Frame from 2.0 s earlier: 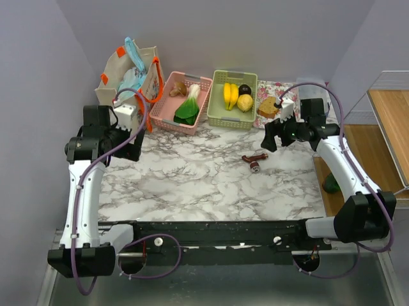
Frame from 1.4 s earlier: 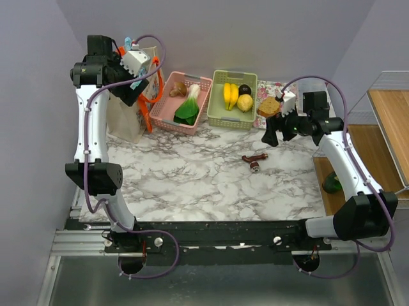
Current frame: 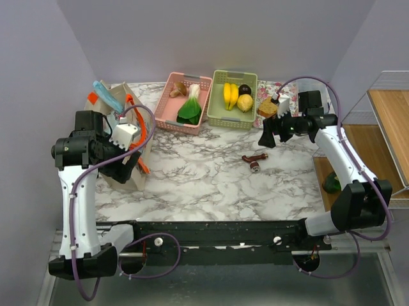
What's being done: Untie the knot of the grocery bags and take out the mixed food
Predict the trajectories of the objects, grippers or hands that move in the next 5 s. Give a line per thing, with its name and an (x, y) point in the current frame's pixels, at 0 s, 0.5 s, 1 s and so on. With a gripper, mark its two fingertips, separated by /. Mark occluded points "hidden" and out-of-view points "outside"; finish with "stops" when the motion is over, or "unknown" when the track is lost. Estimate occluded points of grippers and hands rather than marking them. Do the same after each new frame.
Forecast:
blue plastic bag: (116, 125) (120, 131) (122, 135) (122, 136) (131, 115) (148, 78) (191, 152) (208, 182) (208, 180) (209, 179) (211, 175)
robot's left gripper: (110, 164)/(129, 176) (94, 99)/(117, 107) (115, 121)/(134, 123) (120, 129)/(133, 130) (109, 110)/(110, 110) (137, 80)/(138, 80) (204, 169)/(205, 170) (200, 162)/(205, 181) (181, 148)/(185, 168) (188, 153)/(189, 172) (185, 154)/(185, 172)
robot's right gripper: (259, 142)/(273, 133) (259, 137)/(273, 127) (260, 137)/(276, 127) (261, 139)/(276, 130) (261, 140)/(276, 130) (260, 136)/(275, 125) (264, 138)/(280, 127) (262, 151)/(276, 139) (239, 164)/(247, 150) (216, 171)/(222, 158) (216, 166)/(216, 166)

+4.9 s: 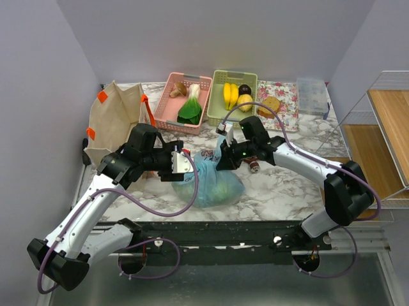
blue plastic bag: (210, 177) (218, 165) (218, 169) (217, 171) (214, 170) (213, 172) (216, 173) (223, 176) (222, 176) (219, 175) (213, 174)
robot's left gripper: (185, 153)/(185, 172) (198, 163)/(195, 177) (209, 155)/(206, 168) (203, 159)/(202, 159) (189, 161)/(189, 161) (194, 166)/(195, 166) (185, 161)/(185, 162) (189, 158)/(192, 173) (223, 163)/(220, 179) (214, 165)/(214, 165) (191, 163)/(191, 163)
robot's right gripper: (216, 168)/(217, 167) (221, 161)/(221, 161) (224, 164)/(224, 164) (233, 166)/(233, 165) (248, 167)/(250, 159) (225, 171)/(228, 153) (236, 170)/(236, 169) (241, 172)/(241, 172) (234, 165)/(235, 164) (239, 166)/(239, 165) (256, 172)/(256, 172)

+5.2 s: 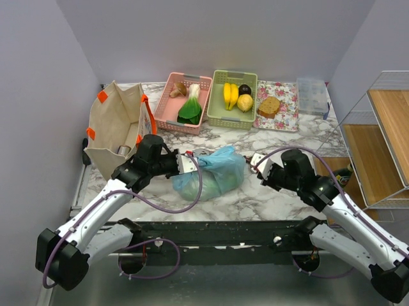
robot's left gripper: (189, 163)/(189, 163) (203, 170)/(203, 170) (199, 165)/(199, 166) (186, 163)/(186, 164) (175, 155)/(175, 156) (175, 152)/(175, 152) (181, 135)/(190, 159) (188, 141)/(197, 153) (183, 144)/(183, 144) (178, 137)/(186, 146) (194, 133)/(200, 158)
robot's right gripper: (259, 177)/(260, 175) (226, 173)/(232, 154) (231, 169)/(231, 168) (245, 169)/(245, 168) (254, 169)/(255, 169) (259, 167)/(260, 166) (236, 171)/(243, 151) (220, 163)/(223, 151) (241, 157)/(241, 157) (243, 167)/(249, 154) (228, 156)/(232, 147)

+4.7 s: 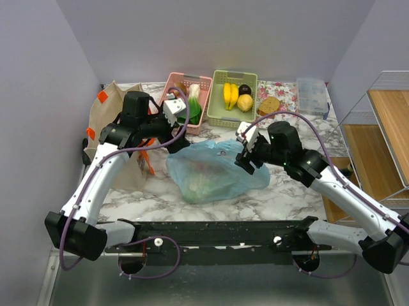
blue plastic bag: (215, 171) (214, 165) (218, 165) (224, 173) (221, 175) (220, 173) (221, 171) (219, 172) (215, 177) stops
robot's left gripper: (180, 127)/(190, 143) (196, 139)/(200, 153) (170, 147)/(170, 148) (161, 204)/(161, 205) (179, 141)/(183, 170) (225, 168)/(225, 169) (186, 155)/(189, 163) (187, 155)/(189, 179) (198, 146)/(202, 164) (198, 153)/(200, 171) (185, 175)/(186, 186)
robot's right gripper: (235, 162)/(243, 145) (229, 146)/(229, 146) (250, 124)/(250, 124) (259, 154)/(259, 153) (257, 146)/(257, 146) (257, 140)/(257, 139) (264, 141)/(264, 141) (245, 154)/(260, 137) (231, 152)/(231, 151) (237, 170)/(236, 165) (229, 180)/(228, 176)

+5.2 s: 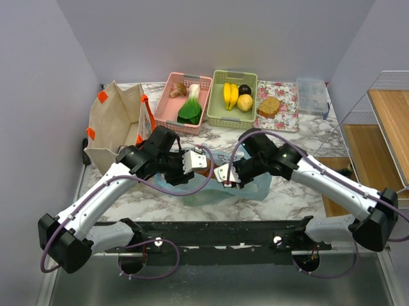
blue plastic bag: (215, 178) (214, 180) (212, 178) (215, 182) (216, 187) (215, 186) (218, 186) (221, 188) (215, 188) (212, 186) (210, 184)
cauliflower with green leaves: (198, 193) (201, 186) (201, 185) (202, 186) (203, 188) (203, 188) (204, 187) (203, 188) (198, 187) (196, 181) (211, 168)
peach: (201, 168) (201, 170) (201, 167) hidden hidden (200, 169) hidden hidden (201, 169) hidden (184, 172)
orange-brown fried food piece: (213, 173) (213, 175) (212, 174) (212, 175) (212, 177) (211, 176) hidden hidden (205, 174) (203, 175) (199, 177)
round green melon: (230, 181) (230, 180) (229, 180) (228, 182) (229, 181) (228, 180) (228, 180) (226, 180) (220, 178) stops
robot's left gripper: (188, 173)/(189, 182) (174, 190)/(173, 200) (187, 170)/(185, 190) (197, 185)/(197, 189) (196, 199)/(194, 203) (200, 180)/(196, 199) (212, 173)/(203, 193) (208, 184)/(198, 202) (200, 189)/(192, 204) (201, 179)/(195, 196) (216, 155)/(216, 176)
robot's right gripper: (227, 182)/(225, 178) (246, 184)/(244, 161) (237, 193)/(235, 169) (232, 193)/(231, 185) (244, 210)/(240, 199) (233, 196)/(231, 176) (240, 199)/(240, 177) (248, 206)/(249, 184) (240, 200)/(240, 178) (237, 197)/(238, 174) (232, 191)/(235, 168)

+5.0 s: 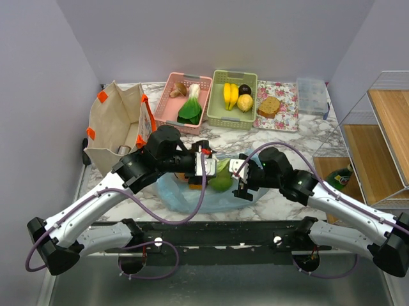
blue plastic bag: (210, 184) (210, 182) (211, 183) (212, 184) (212, 184) (212, 186) (214, 189) (215, 188) (218, 189) stops
cauliflower with green leaves: (212, 168) (220, 116) hidden hidden hidden (167, 105) stops
robot's left gripper: (217, 155)/(216, 176) (212, 81)/(226, 98) (174, 80)/(188, 86) (170, 84)/(183, 90) (166, 77)/(185, 86) (172, 85)/(190, 107) (192, 160)/(193, 174) (207, 187)/(203, 195) (213, 179)/(202, 196) (225, 172)/(211, 191) (231, 170)/(216, 186)
robot's right gripper: (232, 191)/(235, 168) (230, 186)/(234, 161) (225, 175)/(232, 149) (225, 171)/(233, 146) (225, 175)/(232, 151) (225, 185)/(226, 162) (228, 190)/(226, 174) (224, 171)/(231, 146) (243, 186)/(254, 164) (235, 173)/(248, 152) (243, 173)/(250, 160)

